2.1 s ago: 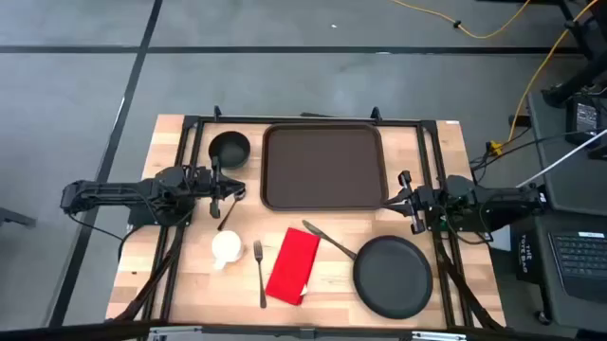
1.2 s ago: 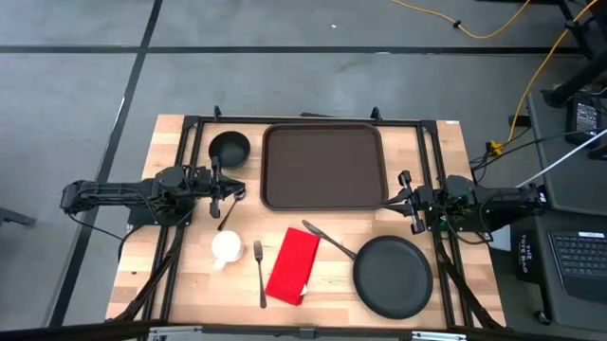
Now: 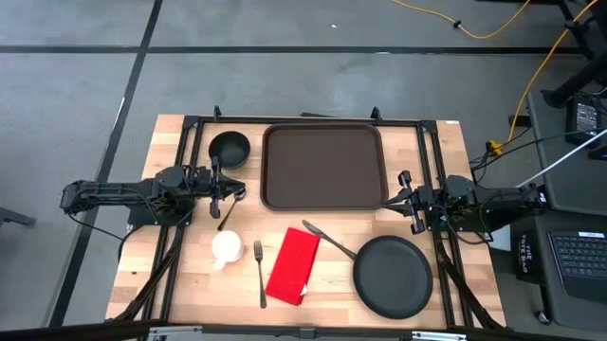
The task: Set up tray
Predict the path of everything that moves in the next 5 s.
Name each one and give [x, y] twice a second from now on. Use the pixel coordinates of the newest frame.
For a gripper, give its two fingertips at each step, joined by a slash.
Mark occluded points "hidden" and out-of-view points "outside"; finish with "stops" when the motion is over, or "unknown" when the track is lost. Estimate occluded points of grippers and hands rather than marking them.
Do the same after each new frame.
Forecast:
robot's right gripper: [383, 207]/[383, 205] [383, 207]/[383, 205] [383, 207]/[383, 205] [383, 207]/[383, 205] [383, 207]/[383, 205] [383, 207]/[383, 205] [383, 207]/[383, 205] [382, 203]/[382, 201] [382, 197]/[382, 197] [383, 182]/[383, 182] [382, 186]/[382, 185]

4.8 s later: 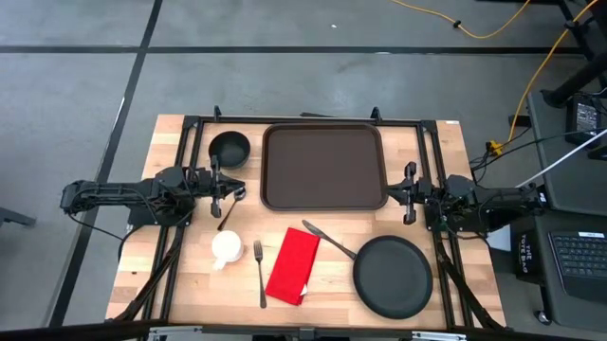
robot's left gripper: [245, 184]/[245, 184] [245, 184]/[245, 185] [246, 183]/[246, 184] [251, 184]/[251, 184] [252, 183]/[252, 183] [252, 184]/[252, 184] [252, 183]/[252, 183] [252, 184]/[252, 184] [256, 187]/[256, 187] [253, 200]/[253, 201] [245, 227]/[245, 228]
robot's right gripper: [382, 190]/[382, 189] [382, 185]/[382, 185] [382, 183]/[382, 183] [376, 181]/[376, 180] [365, 182]/[365, 181] [361, 176]/[362, 174] [348, 181]/[348, 178] [335, 182]/[335, 178] stops

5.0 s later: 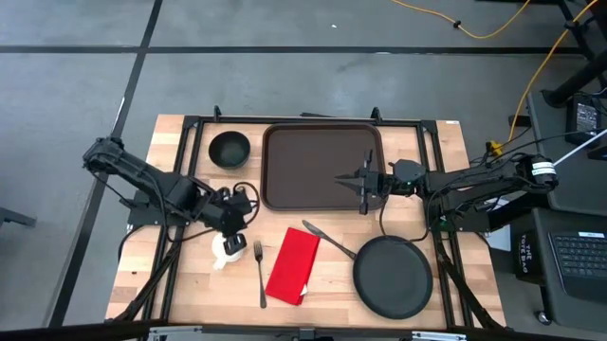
robot's left gripper: [245, 227]/[245, 228] [232, 251]/[232, 251] [216, 273]/[216, 273] [214, 274]/[214, 274] [214, 271]/[219, 274] [210, 271]/[221, 277] [211, 266]/[223, 273] [214, 264]/[225, 269] stops

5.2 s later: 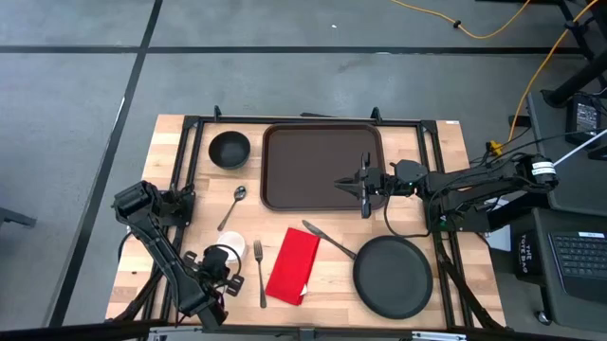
white mug: [230, 248] [231, 249] [237, 240] [251, 223] [279, 194] [292, 179] [293, 162] [291, 144] [288, 126] stops
robot's left gripper: [220, 262]/[224, 264] [222, 262]/[224, 264] [225, 257]/[227, 258] [236, 232]/[239, 234] [263, 199]/[264, 202] [275, 186]/[276, 188] [282, 153]/[283, 156] [274, 137]/[275, 139] [272, 129]/[273, 131] stops
robot's right gripper: [335, 185]/[335, 182] [335, 185]/[335, 182] [335, 186]/[335, 183] [335, 187]/[335, 183] [335, 197]/[335, 193] [335, 202]/[335, 198] [335, 196]/[335, 193] [336, 199]/[335, 196] [336, 174]/[337, 171] [337, 163]/[338, 160] [336, 168]/[337, 164]

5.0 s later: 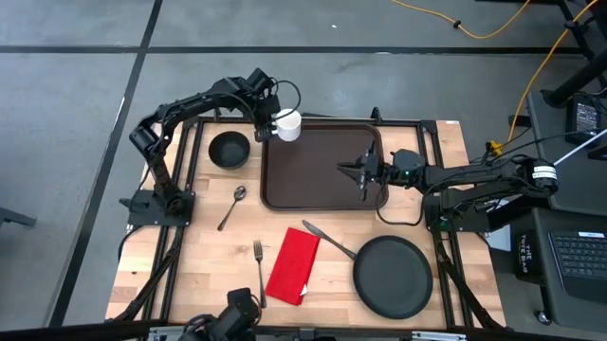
robot's left gripper: [273, 126]/[273, 128] [276, 130]/[276, 132] [276, 130]/[277, 132] [276, 129]/[276, 131] [276, 129]/[276, 131] [276, 130]/[276, 132] [274, 128]/[275, 131] [274, 126]/[275, 132] [274, 119]/[275, 126] [277, 122]/[278, 128] [280, 152]/[280, 153]

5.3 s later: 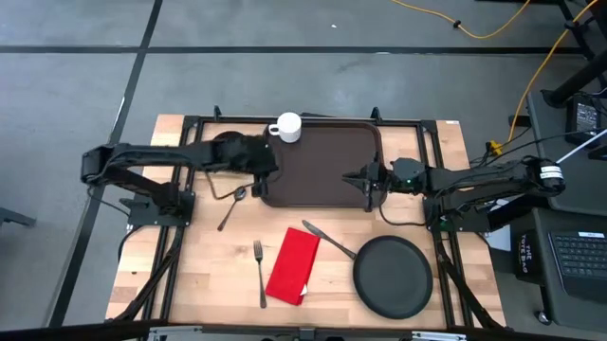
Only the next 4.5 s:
robot's left gripper: [278, 169]/[278, 169] [269, 180]/[269, 180] stops
robot's right gripper: [343, 181]/[343, 177] [355, 193]/[356, 190] [386, 218]/[388, 215] [403, 230]/[404, 228] [404, 230]/[405, 228] [398, 233]/[399, 230] [396, 235]/[400, 228] [396, 240]/[400, 233] stops

